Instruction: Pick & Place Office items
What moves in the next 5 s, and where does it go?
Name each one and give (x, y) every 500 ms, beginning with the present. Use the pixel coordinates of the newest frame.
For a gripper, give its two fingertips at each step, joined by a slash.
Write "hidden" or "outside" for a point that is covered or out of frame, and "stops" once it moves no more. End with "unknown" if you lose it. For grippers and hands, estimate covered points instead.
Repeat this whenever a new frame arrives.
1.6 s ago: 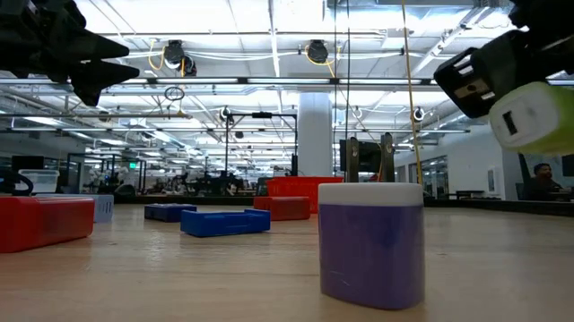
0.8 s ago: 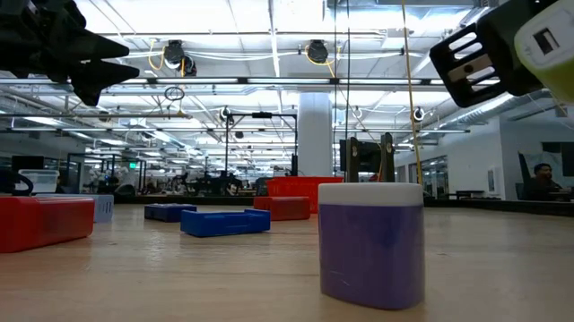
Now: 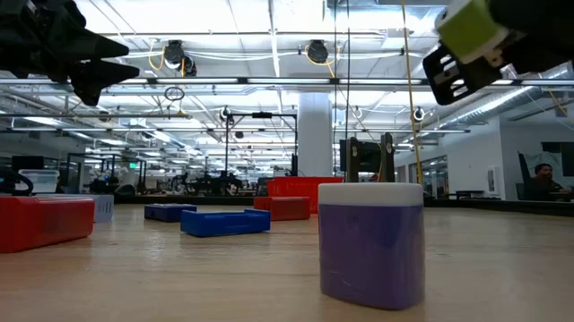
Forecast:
green and white USB charger: (472, 30) (420, 49) (368, 68) (343, 77) (336, 80) (330, 86) (329, 98) (327, 110) (334, 125) (324, 124) (312, 148)
robot's right gripper: (466, 51)/(434, 74) (393, 73)/(377, 87) (350, 79)/(345, 89) (336, 95)/(337, 102) (335, 115)/(338, 120) (322, 89)/(325, 96) (320, 99)/(324, 106) (325, 119)/(329, 125) (330, 134)/(335, 139) (323, 132)/(329, 136) (307, 154)/(314, 156)

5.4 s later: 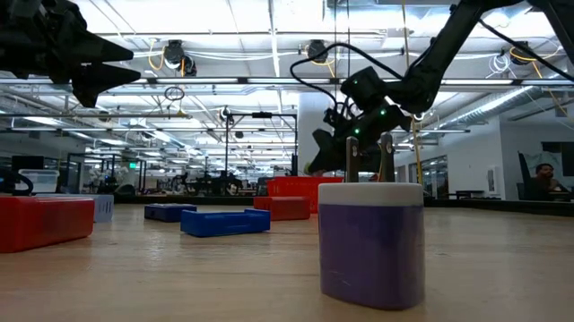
robot's right gripper: (311, 177)/(318, 178) (314, 179)/(321, 180) (313, 179)/(322, 180) (313, 174)/(323, 175) (311, 147)/(320, 150) (294, 115)/(299, 120) (318, 40)/(308, 64) outside outside/(419, 20) (458, 14)/(433, 38) (422, 82)/(405, 96)

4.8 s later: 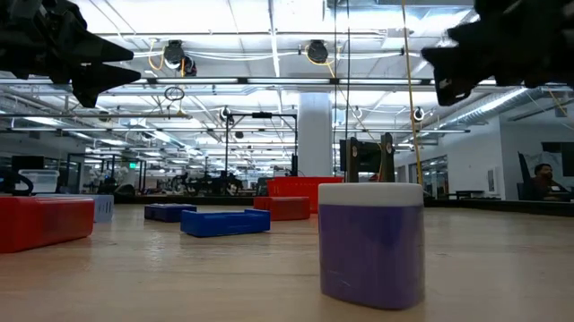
flat black plastic case: hidden hidden hidden (339, 217) (339, 217) (335, 218) (333, 219) (331, 219) stops
robot's right gripper: (436, 59)/(417, 75) (372, 120)/(360, 131) (382, 214)/(350, 226) (398, 240)/(379, 235) (386, 218)/(363, 219) (363, 204)/(347, 204) (352, 199)/(346, 196) (352, 253)/(347, 239) (339, 244)/(344, 236) stops

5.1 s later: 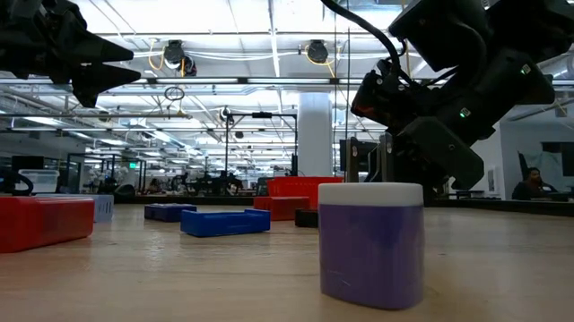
flat black plastic case: (326, 218) (326, 198) (324, 178) (314, 163) (306, 166) (301, 169) (294, 164) (293, 159) (302, 159) (313, 161) (315, 162)
robot's right gripper: (343, 245)/(343, 237) (344, 237)/(343, 231) (337, 199)/(337, 198) (324, 186)/(325, 187) (315, 187)/(317, 189) (309, 188)/(313, 189) (298, 178)/(304, 181) (300, 176)/(306, 179) (311, 159)/(318, 163) (317, 170)/(325, 173) (319, 172)/(327, 175)

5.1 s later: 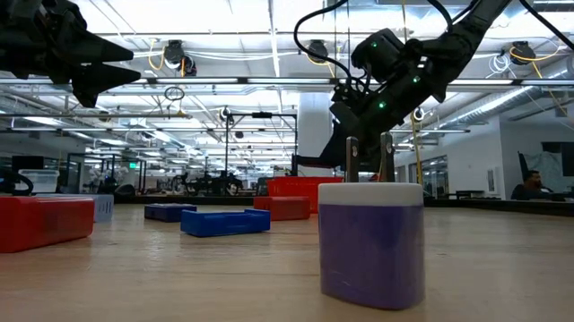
gray-blue plastic box: (79, 207) (79, 207) (79, 207) (79, 207) (79, 207) (79, 207) (79, 207) (79, 207) (79, 207) (88, 206) (100, 203)
robot's left gripper: (141, 76)/(134, 57) (141, 76)/(134, 57) (141, 76)/(134, 57) (141, 76)/(134, 57) (141, 76)/(134, 57) (142, 61)/(133, 36) (154, 112)/(148, 91) (118, 187)/(99, 177) (110, 157)/(93, 149) (73, 193)/(53, 191) (85, 196)/(70, 198)
robot's right gripper: (319, 172)/(327, 175) (319, 172)/(327, 175) (318, 172)/(329, 176) (316, 164)/(327, 171) (314, 105)/(316, 122) (382, 62)/(366, 88) (405, 32)/(387, 61) (403, 48)/(387, 75) (404, 54)/(388, 80) (405, 59)/(389, 85) (405, 59)/(389, 85)

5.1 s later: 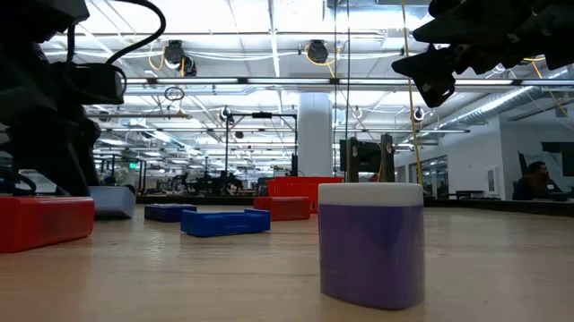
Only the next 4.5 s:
gray-blue plastic box: (102, 203) (112, 197) (106, 199) (110, 199) (114, 199) (118, 199) (119, 199) (140, 184) (191, 148) (243, 108)
robot's left gripper: (87, 198)/(74, 202) (83, 206)/(79, 208) (90, 205)/(79, 211) (85, 209)/(94, 205) (103, 219)/(123, 214) (112, 219)/(128, 216) (119, 216)/(128, 215) (124, 211)/(132, 211) (180, 168)/(186, 167) (248, 122)/(253, 118)
robot's right gripper: (405, 59)/(389, 85) (405, 59)/(389, 85) (406, 63)/(390, 89) (406, 63)/(390, 89) (405, 64)/(390, 89) (405, 64)/(390, 89) (406, 66)/(390, 91) (406, 66)/(390, 91) (406, 65)/(391, 90) (426, 45)/(406, 67)

